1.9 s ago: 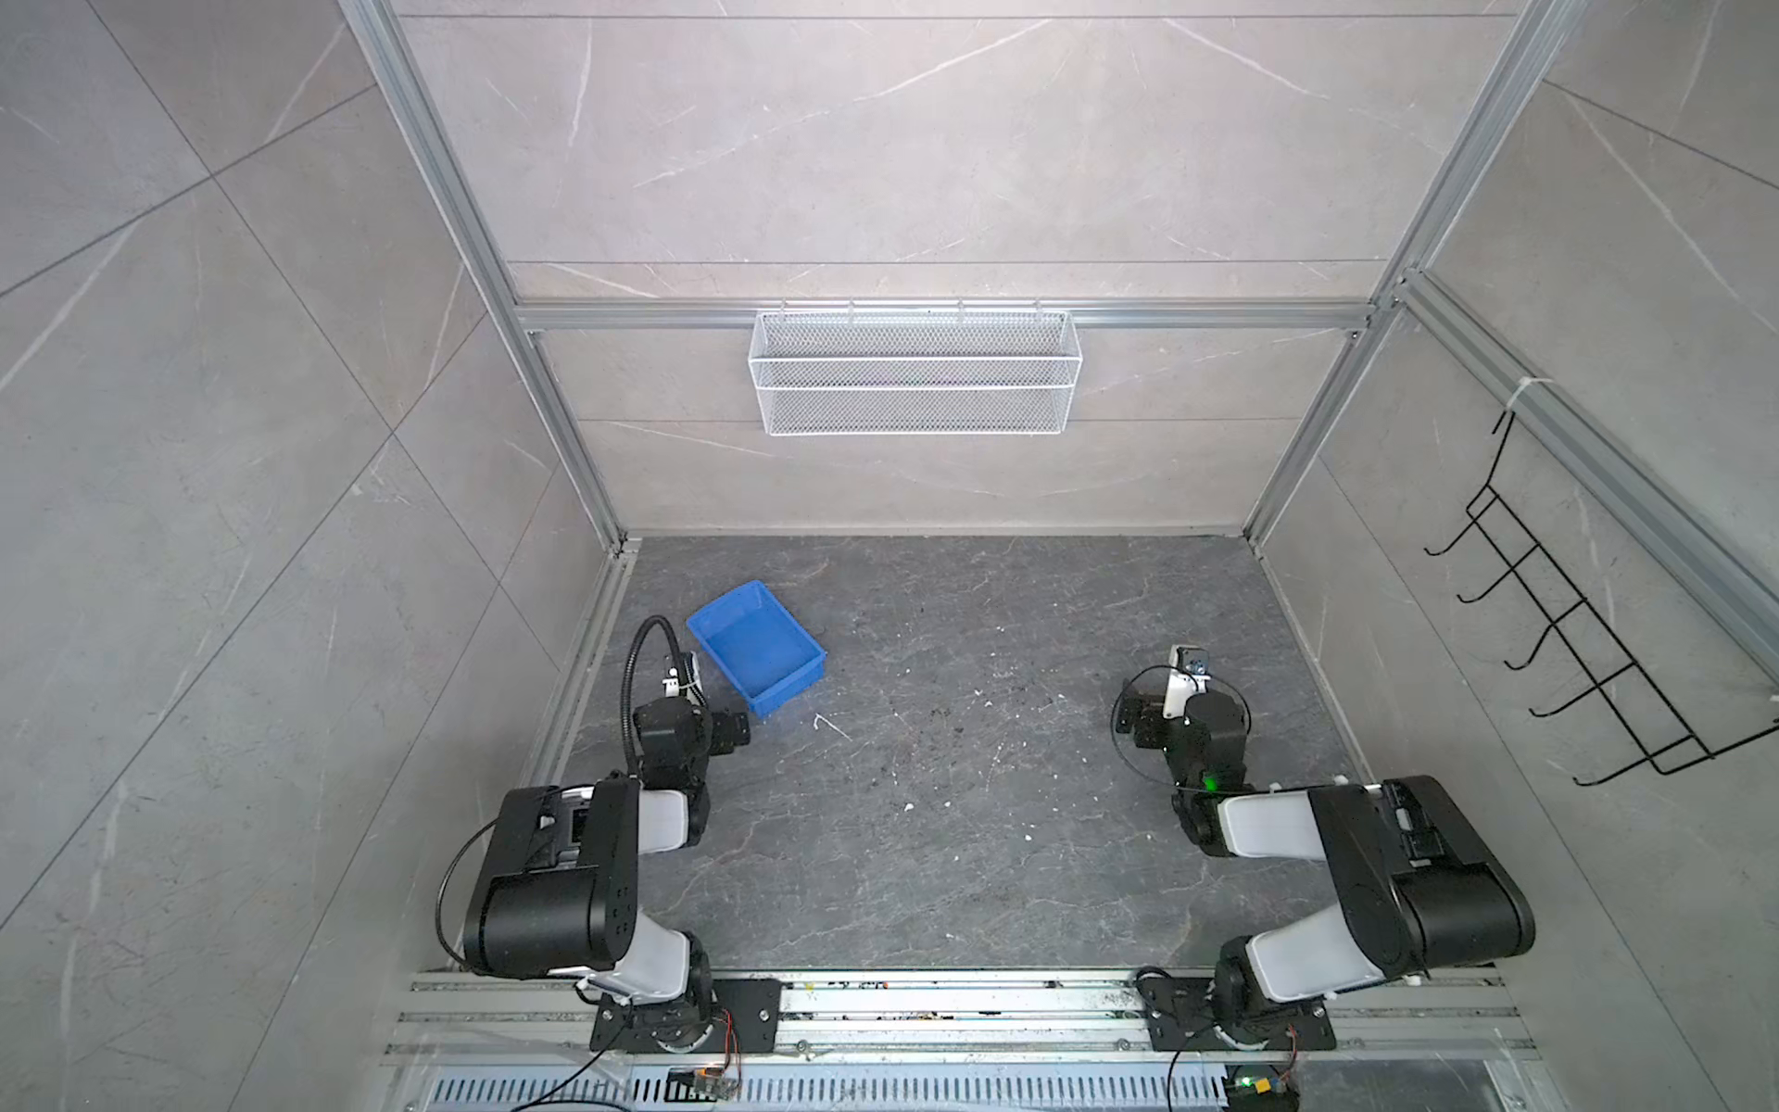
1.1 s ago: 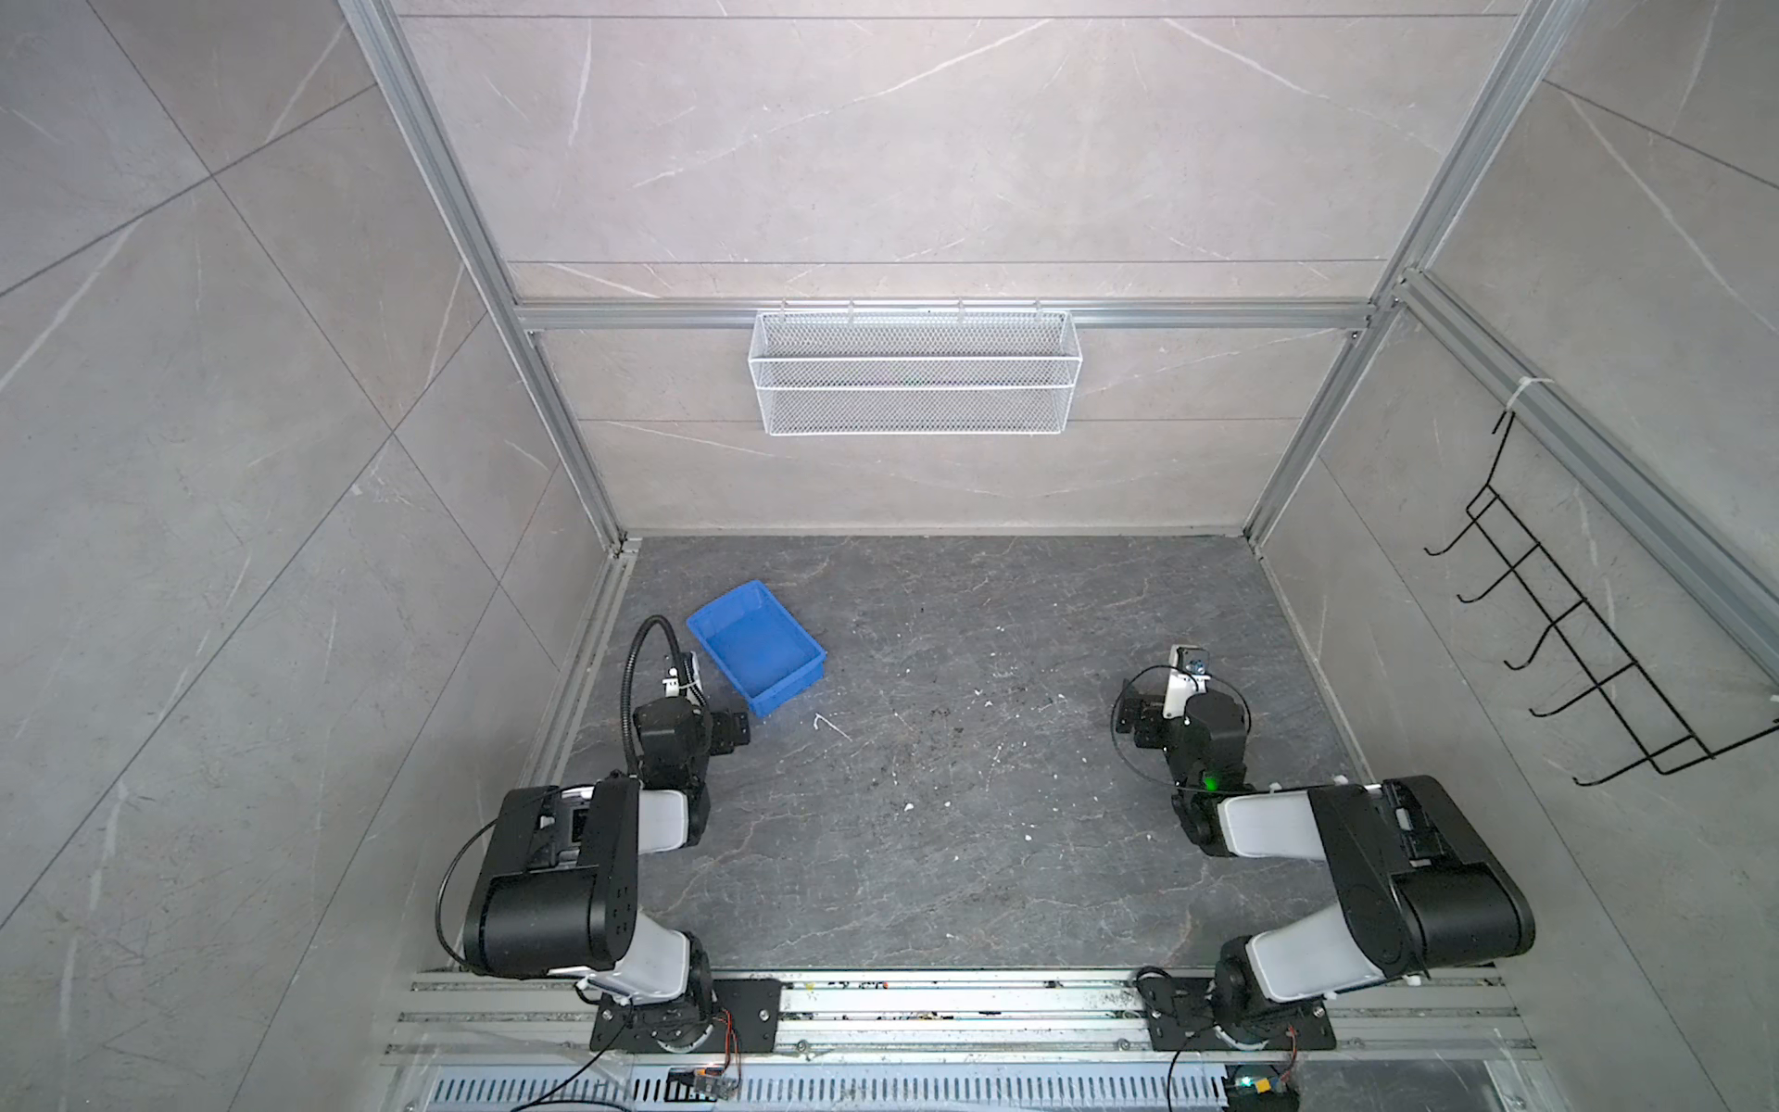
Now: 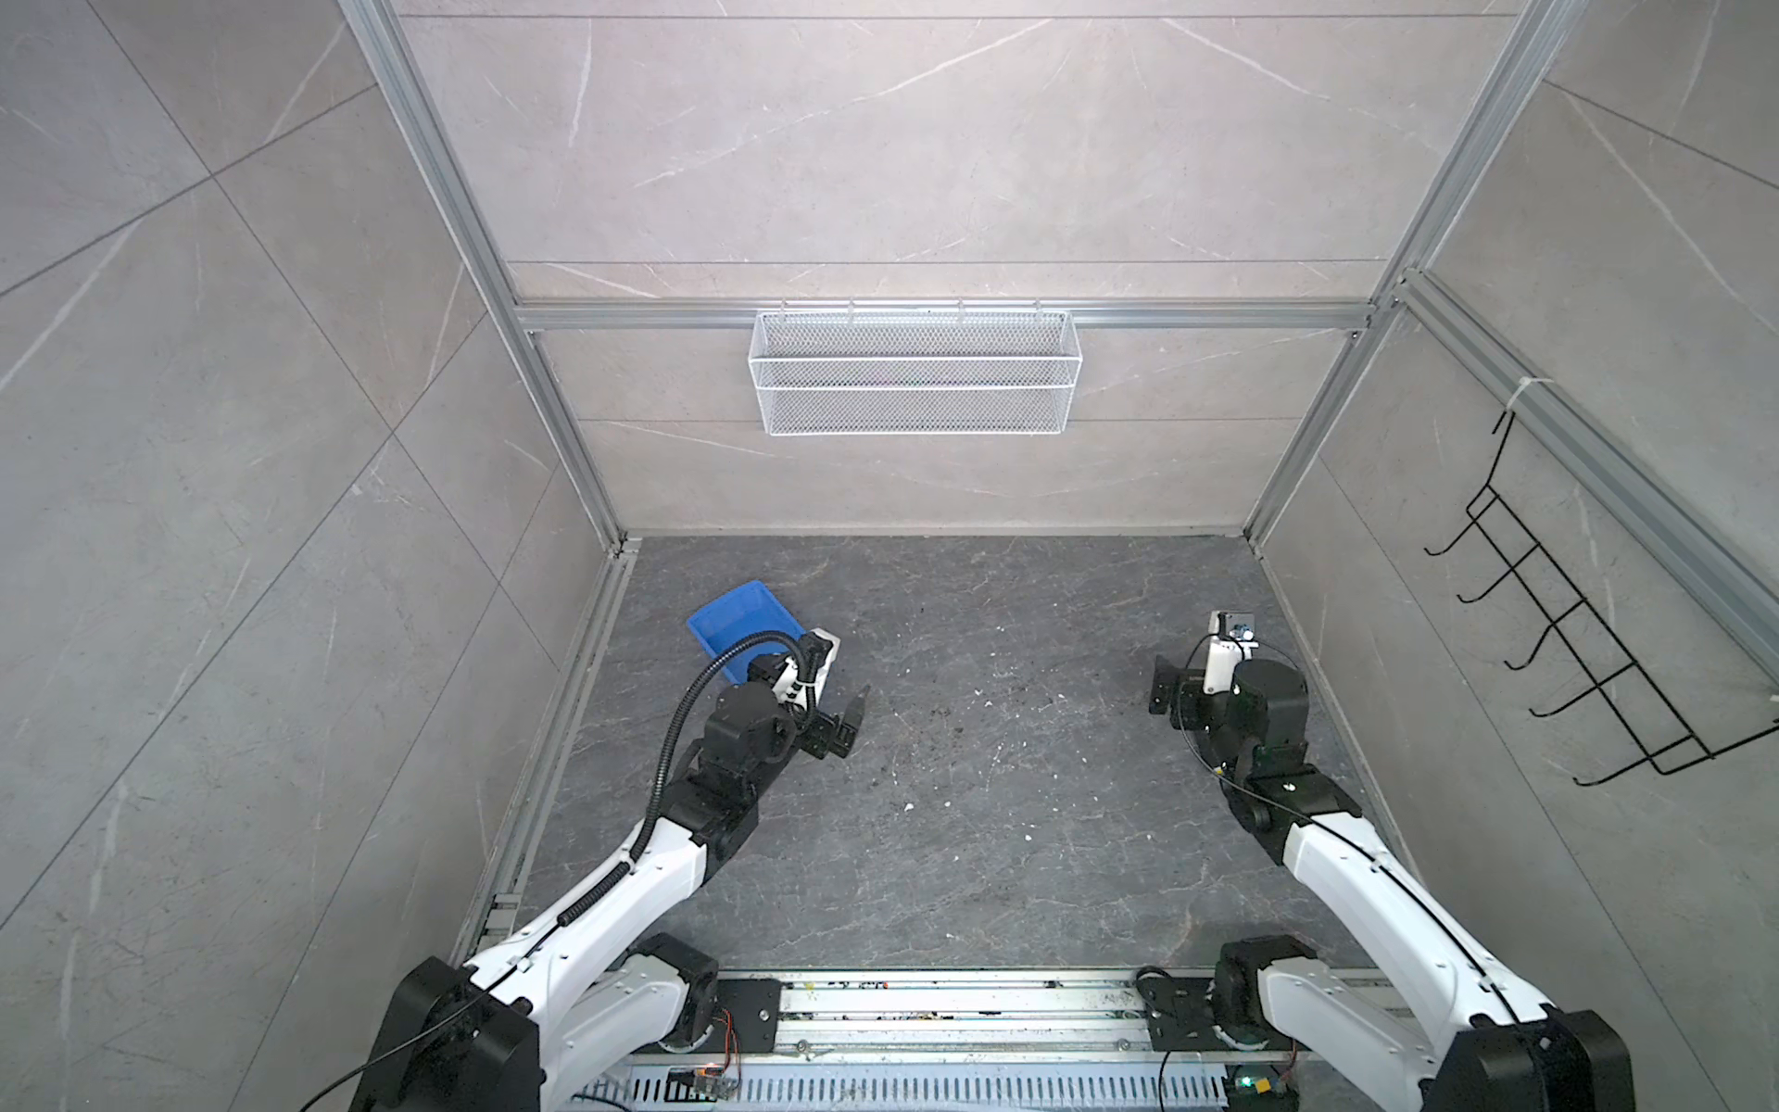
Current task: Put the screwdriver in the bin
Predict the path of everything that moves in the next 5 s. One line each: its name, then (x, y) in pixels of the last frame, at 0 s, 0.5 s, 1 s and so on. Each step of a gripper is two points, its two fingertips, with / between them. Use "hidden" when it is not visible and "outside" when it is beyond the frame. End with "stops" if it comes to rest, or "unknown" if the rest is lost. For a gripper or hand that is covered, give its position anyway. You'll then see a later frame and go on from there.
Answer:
black and yellow screwdriver: hidden hidden (1201, 723) (1200, 723) (1198, 723) (1198, 718) (1185, 688) (1136, 660) (1056, 642) (990, 637) (956, 639)
robot's left gripper: (800, 655)/(866, 690) (938, 704)/(982, 763) (1017, 731)/(1051, 800) (1031, 735)/(1062, 807) (1033, 738)/(1063, 810) (1033, 738)/(1063, 810) (1029, 736)/(1060, 809) (1007, 722)/(1045, 792) (934, 684)/(984, 732) (926, 656)/(974, 689) (938, 620)/(979, 635)
robot's right gripper: (1159, 660)/(1236, 663) (1162, 716)/(1238, 712) (1168, 740)/(1239, 733) (1178, 753)/(1227, 748) (1191, 758)/(1214, 756) (1193, 753)/(1209, 752) (1183, 721)/(1199, 722) (1133, 699)/(1148, 698) (1051, 676)/(1064, 670) (983, 676)/(995, 667) (956, 679)/(966, 670)

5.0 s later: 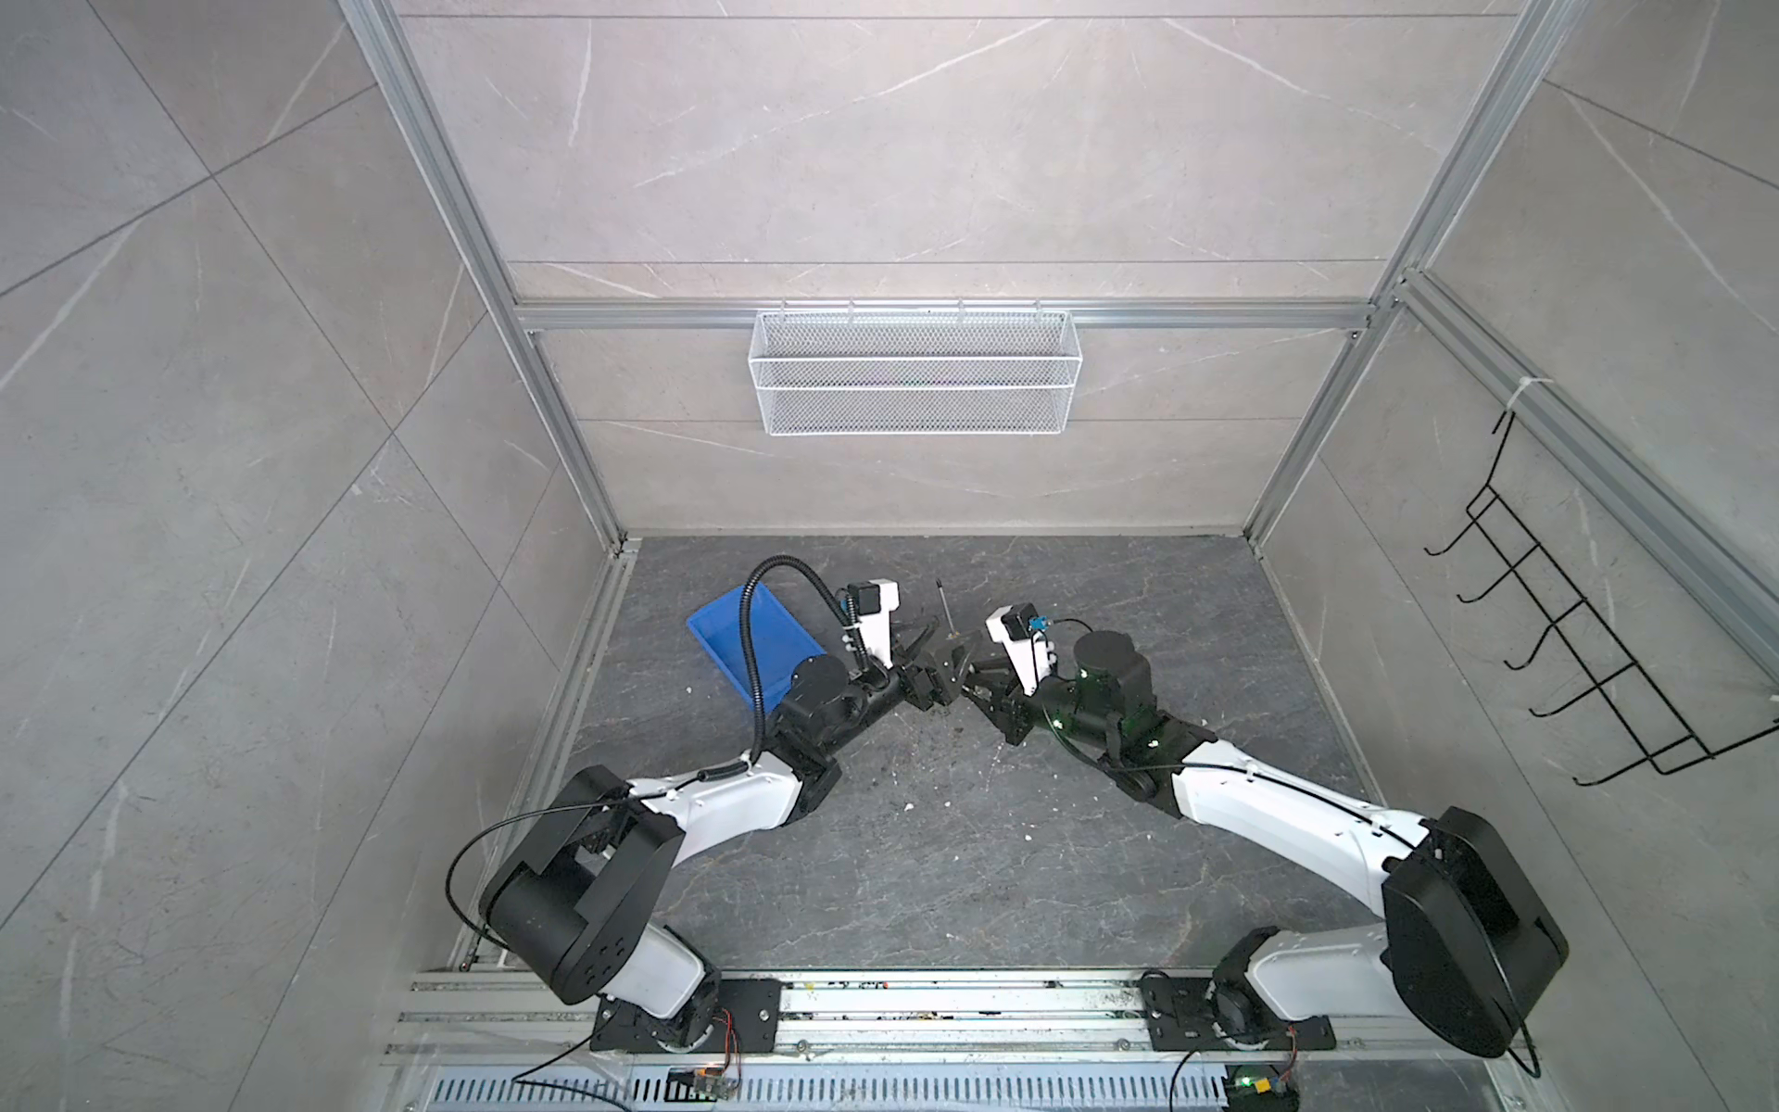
black and yellow screwdriver: (956, 639) (953, 639) (953, 639) (923, 631) (817, 628) (737, 628) (740, 641) (753, 647) stops
robot's left gripper: (938, 620)/(979, 635) (949, 622)/(966, 626) (955, 623)/(962, 625) (919, 613)/(926, 613) (808, 615)/(816, 610) (729, 621)/(736, 615) (739, 636)/(746, 629) (734, 648)/(756, 629) (707, 636)/(758, 595) (676, 642)/(745, 625) (682, 716)/(752, 713)
robot's right gripper: (956, 679)/(966, 670) (954, 681)/(965, 671) (955, 682)/(966, 672) (945, 693)/(985, 647) (901, 728)/(942, 664) (819, 760)/(853, 682) (822, 749)/(862, 674) (825, 751)/(866, 678) (841, 755)/(883, 683) (916, 735)/(973, 676) (1083, 695)/(1157, 680)

